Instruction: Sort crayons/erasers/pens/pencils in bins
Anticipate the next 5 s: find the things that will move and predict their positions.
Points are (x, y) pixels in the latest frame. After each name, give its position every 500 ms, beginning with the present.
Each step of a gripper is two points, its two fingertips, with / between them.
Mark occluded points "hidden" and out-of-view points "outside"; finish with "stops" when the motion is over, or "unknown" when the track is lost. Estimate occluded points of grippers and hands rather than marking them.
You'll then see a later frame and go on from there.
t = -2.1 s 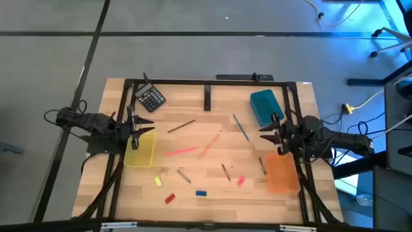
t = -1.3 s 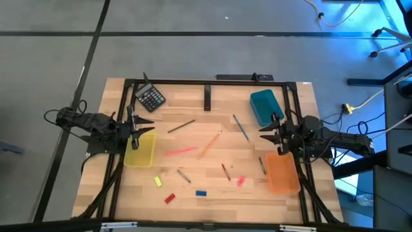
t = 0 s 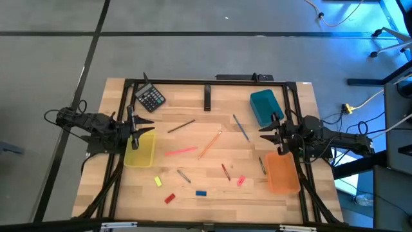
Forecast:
robot's left gripper: (155, 123)/(155, 128) (153, 115)/(154, 120) (151, 110)/(153, 113) (154, 125)/(155, 129) (152, 128)/(152, 132) (146, 106)/(148, 110) (146, 108)/(147, 113) (151, 106)/(152, 110) (169, 106)/(171, 109) (182, 110)/(185, 115) (190, 119)/(192, 125)
robot's right gripper: (260, 136)/(259, 131) (261, 135)/(259, 130) (263, 125)/(262, 121) (260, 112)/(262, 107) (265, 99)/(270, 94) (258, 104)/(263, 100) (250, 100)/(255, 95) (242, 111)/(247, 106) (239, 109)/(243, 105) (227, 104)/(231, 99) (225, 104)/(228, 99)

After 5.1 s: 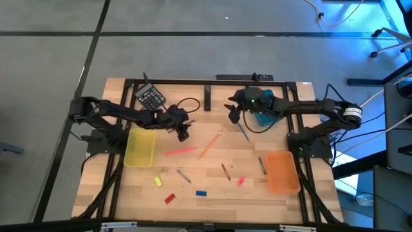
dark pencil: (182, 126) (182, 126) (182, 126) (178, 127) (169, 130) (160, 133) (143, 146) (141, 150) stops
robot's left gripper: (189, 121)/(191, 126) (186, 123)/(189, 127) (184, 125)/(186, 129) (184, 127)/(185, 129) (184, 128)/(184, 128) (166, 129)/(166, 129) (145, 141)/(145, 141) (140, 146)/(142, 147) (149, 140)/(153, 142) (184, 144)/(186, 148) (184, 149)/(185, 153)
robot's right gripper: (224, 105)/(228, 99) (223, 104)/(226, 97) (224, 105)/(227, 99) (226, 116)/(229, 110) (225, 127)/(227, 120) (225, 128)/(227, 122) (225, 130)/(227, 123) stops

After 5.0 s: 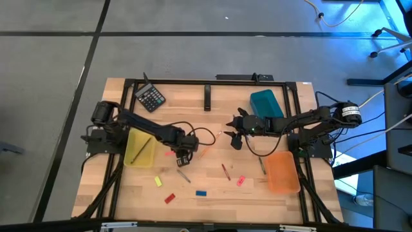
pink pen: (181, 151) (169, 148) (156, 144) (144, 140) (141, 149) stops
orange pencil: (210, 144) (210, 144) (210, 144) (210, 144) (210, 144) (210, 144) (210, 144) (210, 144) (210, 144) (204, 141) (197, 136)
robot's left gripper: (184, 149)/(185, 153) (183, 150)/(183, 151) (174, 144)/(174, 144) (147, 136)/(147, 136) (141, 146)/(142, 146) (140, 146)/(143, 147) (180, 135)/(182, 137) (216, 135)/(217, 138) (218, 139)/(219, 142) (215, 136)/(217, 139) (208, 131)/(210, 135)
robot's right gripper: (224, 132)/(226, 125) (224, 133)/(226, 126) (225, 133)/(227, 126) (226, 134)/(229, 127) (226, 134)/(229, 127) (226, 134)/(228, 127) (226, 132)/(229, 125) (240, 122)/(245, 115) stops

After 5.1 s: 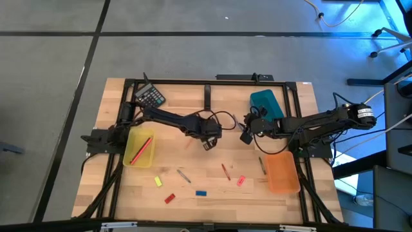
orange pencil: (195, 135) (187, 133) (179, 131) (171, 130) (152, 142) (144, 148) stops
robot's left gripper: (205, 130)/(207, 133) (195, 129)/(197, 131) (193, 133)/(193, 133) (175, 126)/(175, 126) (150, 135)/(150, 135) (141, 140)/(143, 141) (150, 132)/(155, 134) (208, 120)/(210, 124) (229, 115)/(230, 120) (238, 115)/(237, 122) (242, 114)/(240, 121)
robot's right gripper: (239, 123)/(243, 117) (239, 123)/(243, 117) (239, 123)/(243, 117) (238, 125)/(242, 118) (237, 127)/(241, 121) (235, 128)/(239, 121) (234, 127)/(238, 121) (238, 127)/(242, 120) (248, 118)/(253, 111) (255, 116)/(260, 109) (258, 113)/(263, 107)

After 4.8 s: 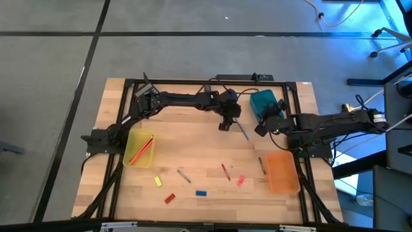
robot's left gripper: (239, 115)/(237, 123) (241, 117)/(239, 124) (238, 120)/(237, 126) (234, 121)/(234, 128) (230, 124)/(230, 128) (230, 126)/(230, 127) (217, 130)/(217, 130) (184, 141)/(184, 141) (165, 157)/(165, 157) (136, 157)/(136, 158) (131, 157)/(132, 158)

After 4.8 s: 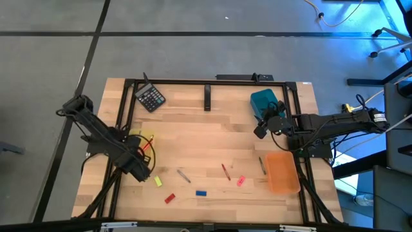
red crayon: (226, 172) (226, 172) (226, 172) (226, 172) (226, 172) (226, 172) (226, 168) (226, 160) (230, 149) stops
robot's left gripper: (129, 156)/(130, 156) (131, 155)/(134, 157) (153, 154)/(156, 156) (194, 153)/(196, 157) (223, 161)/(223, 165) (226, 168)/(225, 172) (225, 166)/(224, 167) (225, 158)/(225, 159) (228, 149)/(228, 150) stops
robot's right gripper: (254, 116)/(260, 110) (253, 117)/(258, 110) (244, 125)/(247, 118) (240, 133)/(243, 126) (239, 137)/(241, 130) (240, 138)/(242, 130) (240, 138)/(242, 130) (238, 142)/(239, 135) (234, 157)/(232, 145) (232, 156)/(231, 147) (232, 153)/(232, 150)

